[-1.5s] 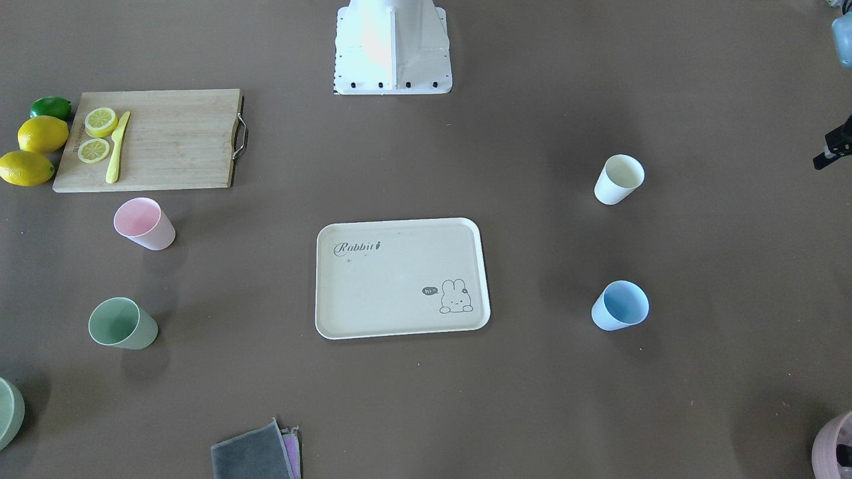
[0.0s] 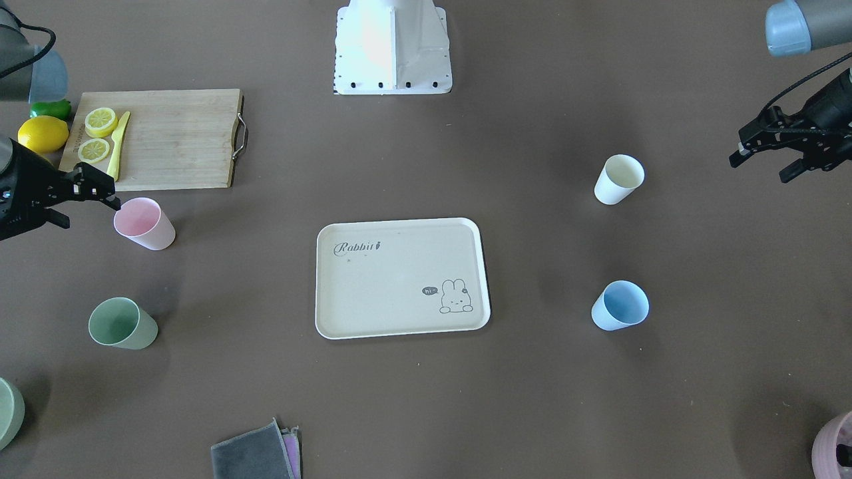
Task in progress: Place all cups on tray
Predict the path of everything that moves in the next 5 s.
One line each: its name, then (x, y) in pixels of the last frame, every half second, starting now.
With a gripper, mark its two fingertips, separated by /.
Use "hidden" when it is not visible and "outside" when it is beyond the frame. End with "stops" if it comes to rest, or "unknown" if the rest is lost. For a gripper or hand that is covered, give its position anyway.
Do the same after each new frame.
pink cup: (144, 224) (144, 224) (147, 224) (199, 229) (251, 233) (285, 236) (306, 236) (325, 237) (331, 240) stops
cream cup: (619, 180) (619, 180) (619, 180) (619, 180) (619, 180) (611, 181) (598, 182) (581, 186) (522, 211) (472, 233) (467, 237)
robot's left gripper: (780, 179)/(732, 164) (779, 180)/(732, 165) (759, 182)/(712, 171) (718, 183)/(673, 172) (680, 180)/(638, 170) (660, 181)/(626, 173) (645, 182)/(623, 176) (601, 188)/(600, 188) (538, 222)/(537, 222) (489, 233)/(487, 233) (482, 236)/(466, 234)
robot's right gripper: (118, 206)/(69, 223) (132, 214)/(90, 228) (130, 221)/(115, 225) (160, 232)/(159, 232) (233, 237)/(232, 238) (275, 243)/(274, 244) (291, 245)/(290, 246) (306, 239)/(305, 240) (319, 238)/(302, 243) (238, 261)/(189, 272) (146, 294)/(92, 301)

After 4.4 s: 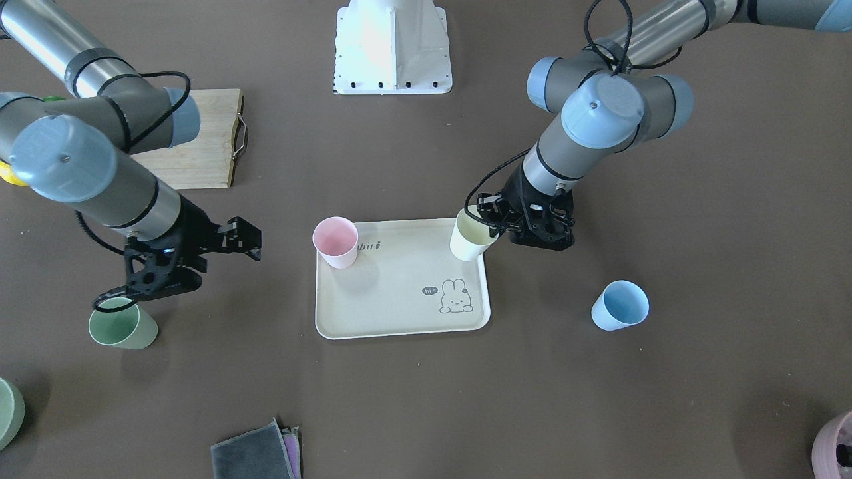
green cup: (122, 323) (122, 323) (122, 323) (123, 320) (152, 311) (220, 296) (289, 281) (322, 275) (335, 274) (348, 273) (350, 273)
blue cup: (619, 306) (619, 306) (619, 306) (619, 306) (619, 306) (619, 306) (619, 306) (594, 305) (555, 304) (516, 302) (486, 294)
robot's left gripper: (494, 233)/(492, 233) (480, 236)/(470, 234) (501, 237)/(454, 232) (508, 241)/(461, 237) (605, 276)/(554, 268) (694, 301)/(643, 292) (689, 305)/(641, 298) (667, 309)/(632, 304) (620, 315)/(619, 315) (547, 308)/(546, 308) (488, 289)/(487, 289)
robot's right gripper: (256, 257)/(211, 267) (157, 289)/(103, 296) (114, 313)/(63, 318) (108, 317)/(75, 320) (113, 320)/(110, 320) (195, 309)/(193, 309) (278, 282)/(276, 282) (318, 267)/(316, 267) (327, 263)/(325, 263) (326, 276)/(286, 279) (249, 296)/(196, 302)

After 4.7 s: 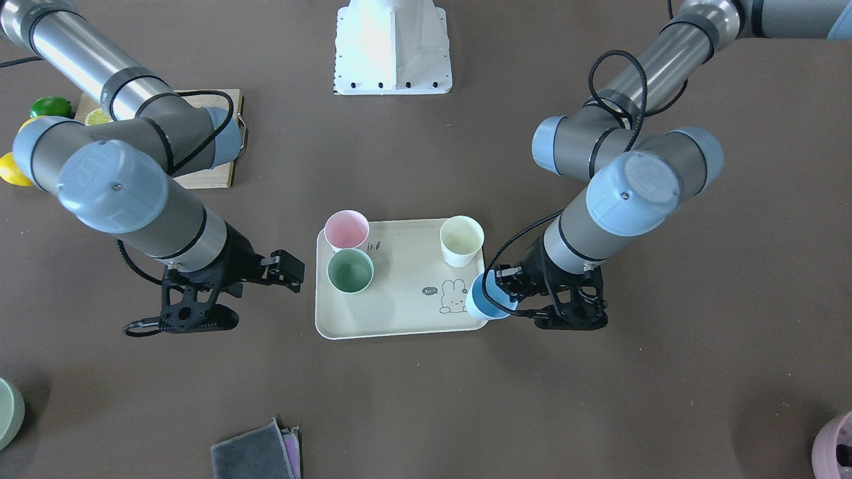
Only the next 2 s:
blue cup: (491, 295) (483, 293) (474, 290) (467, 287) (467, 287)
robot's left gripper: (515, 298)/(514, 298) (494, 291)/(482, 291) (627, 298)/(577, 291) (750, 283)/(698, 270) (844, 243)/(788, 229)
robot's right gripper: (296, 287)/(245, 292) (222, 298)/(168, 305) (171, 295)/(117, 303) (80, 294)/(24, 305) outside

